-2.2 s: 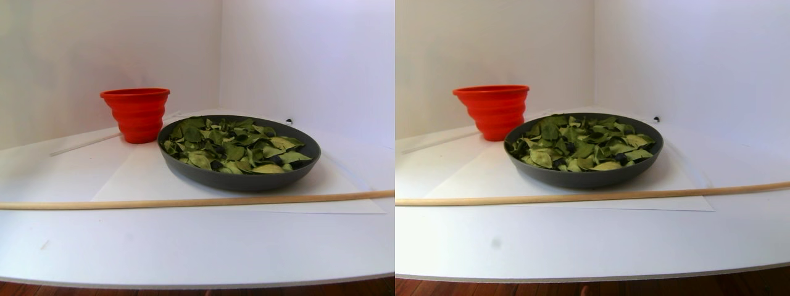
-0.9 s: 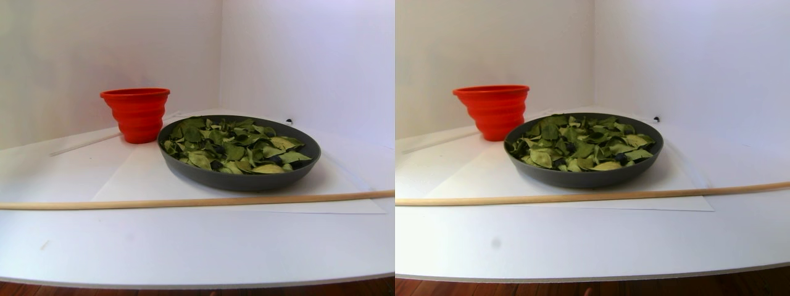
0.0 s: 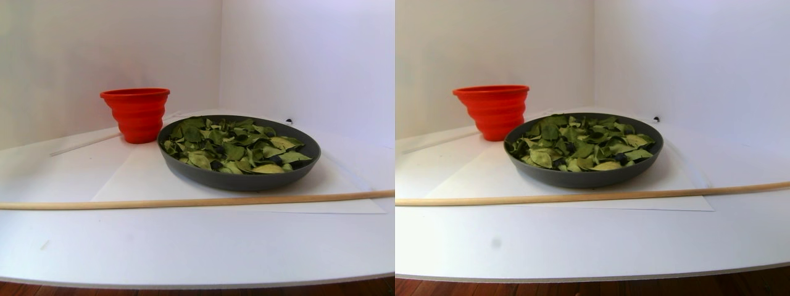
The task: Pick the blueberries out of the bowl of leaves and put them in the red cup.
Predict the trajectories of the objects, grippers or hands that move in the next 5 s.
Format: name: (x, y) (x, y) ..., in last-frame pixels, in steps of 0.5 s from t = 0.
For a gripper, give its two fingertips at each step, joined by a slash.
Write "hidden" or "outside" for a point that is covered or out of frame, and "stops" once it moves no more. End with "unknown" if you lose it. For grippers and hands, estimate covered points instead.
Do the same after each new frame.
black gripper with pink fingertips: outside outside outside outside outside outside (205, 27)/(238, 23) (208, 52)/(238, 48) (210, 73)/(239, 69) (213, 91)/(239, 89) (217, 107)/(242, 105)

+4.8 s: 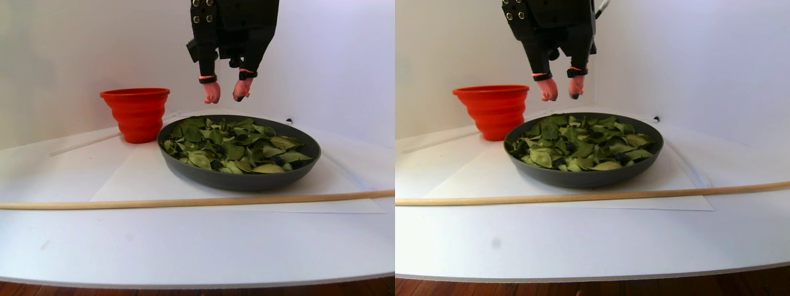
black gripper with pink fingertips: (214, 101)/(239, 99) (221, 117)/(244, 114) (216, 128)/(239, 126) (214, 135)/(237, 133) (211, 145)/(234, 142) (208, 146)/(230, 143) (211, 149)/(234, 147) stops

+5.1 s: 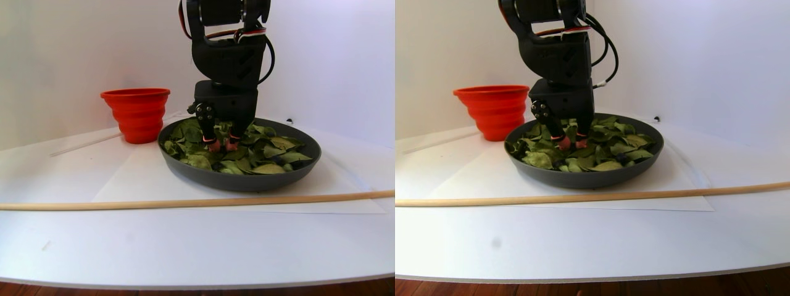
dark blueberry: (222, 150) (223, 148) (214, 134) (205, 119) (195, 105) (178, 96) (167, 90) (159, 82) (152, 76) hidden hidden
black gripper with pink fingertips: (215, 150)/(230, 149) (216, 149)/(231, 147) (207, 135)/(222, 132) (199, 121)/(212, 118) (188, 106)/(202, 102) (170, 97)/(185, 95) (160, 91)/(174, 89) (152, 83)/(166, 81) (145, 77)/(160, 75) (147, 80)/(164, 79) (154, 83)/(175, 80)

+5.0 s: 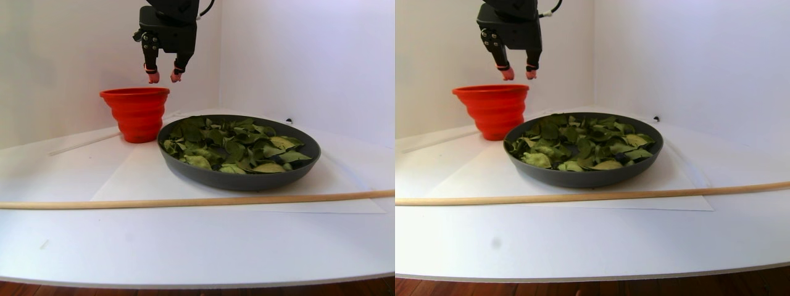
black gripper with pink fingertips: (154, 83)/(175, 80) (167, 86)/(186, 84) (181, 88)/(201, 85) (195, 97)/(215, 93) (200, 103)/(220, 100) (204, 109)/(223, 105) (207, 115)/(226, 111) (209, 117)/(226, 113) (206, 122)/(225, 118) stops

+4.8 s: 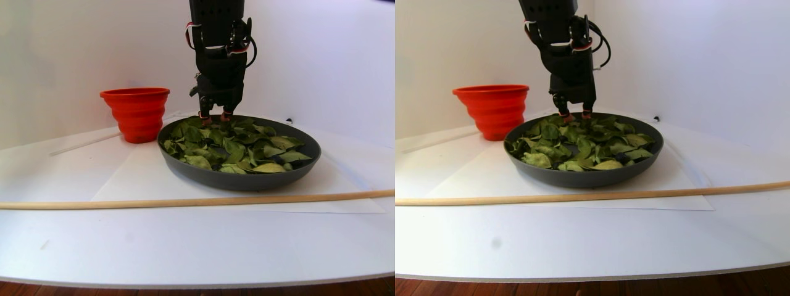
dark blueberry: hidden hidden hidden hidden hidden hidden hidden hidden (219, 121) (214, 112) (209, 102)
black gripper with pink fingertips: (207, 126)/(226, 122) (209, 127)/(228, 123) (209, 128)/(228, 124) (209, 128)/(228, 125) (209, 128)/(228, 126) (210, 128)/(227, 126) (210, 127)/(227, 124) (210, 125)/(227, 122) (210, 123)/(227, 120) (206, 115)/(222, 112) (201, 105)/(217, 102)

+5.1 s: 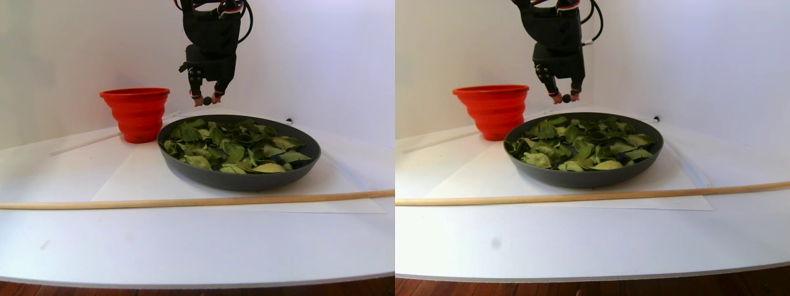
dark blueberry: (207, 100) (197, 90) (189, 80) (173, 80) hidden hidden hidden hidden hidden hidden hidden
black gripper with pink fingertips: (200, 102)/(216, 100) (190, 92)/(205, 90) (181, 81)/(196, 79) (165, 81)/(180, 80) (147, 69)/(164, 69) (137, 69)/(157, 69) (153, 79)/(173, 79) (170, 85)/(189, 83) (178, 89)/(198, 87) (187, 94)/(207, 91) (194, 101)/(215, 99)

